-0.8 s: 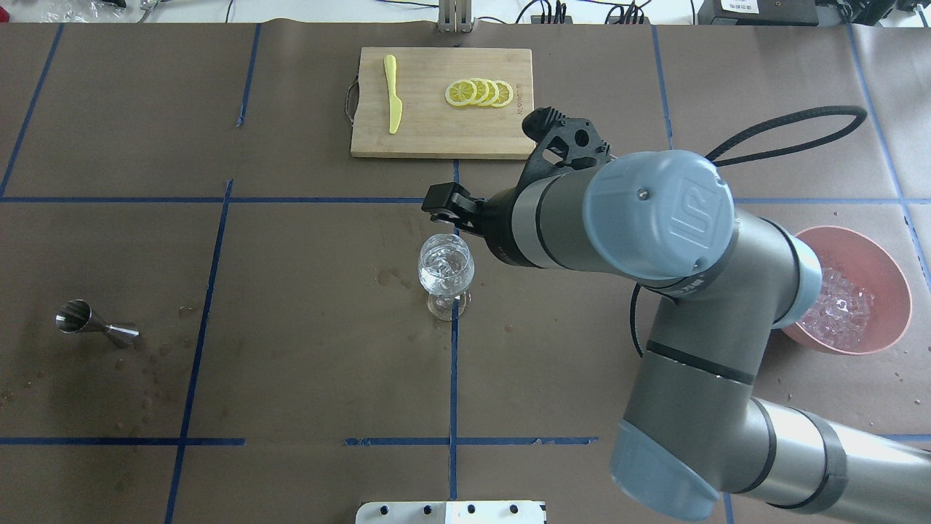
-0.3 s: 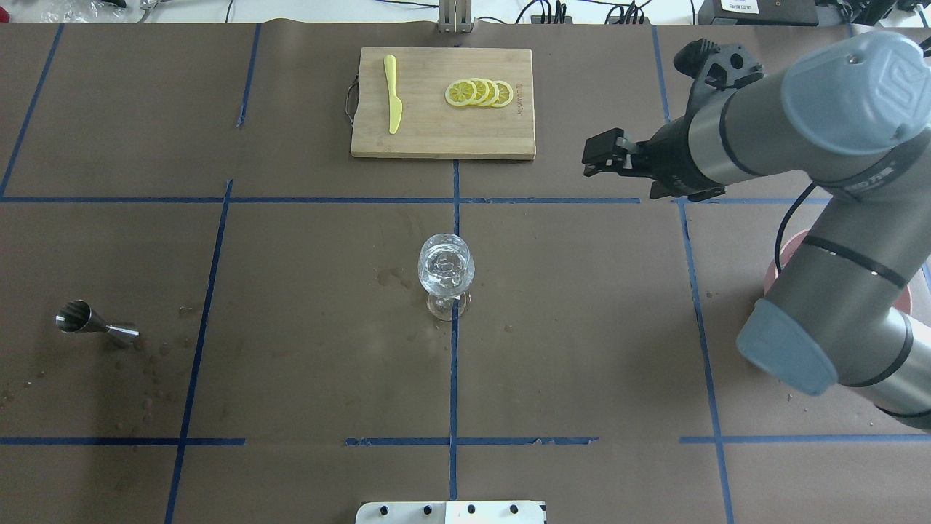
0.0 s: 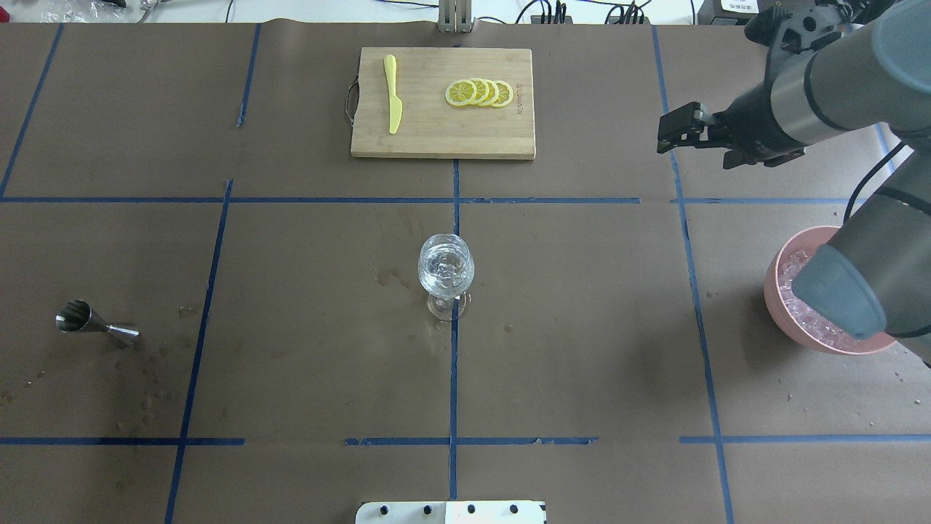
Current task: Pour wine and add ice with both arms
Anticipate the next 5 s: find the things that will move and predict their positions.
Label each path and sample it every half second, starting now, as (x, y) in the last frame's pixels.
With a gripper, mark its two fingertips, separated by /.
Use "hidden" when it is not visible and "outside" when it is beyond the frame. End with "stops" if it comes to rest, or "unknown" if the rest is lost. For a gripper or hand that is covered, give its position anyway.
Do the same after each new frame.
robot's right gripper: (662, 147)/(722, 161) (763, 130)/(825, 131) (891, 142)/outside outside outside outside outside outside outside outside outside

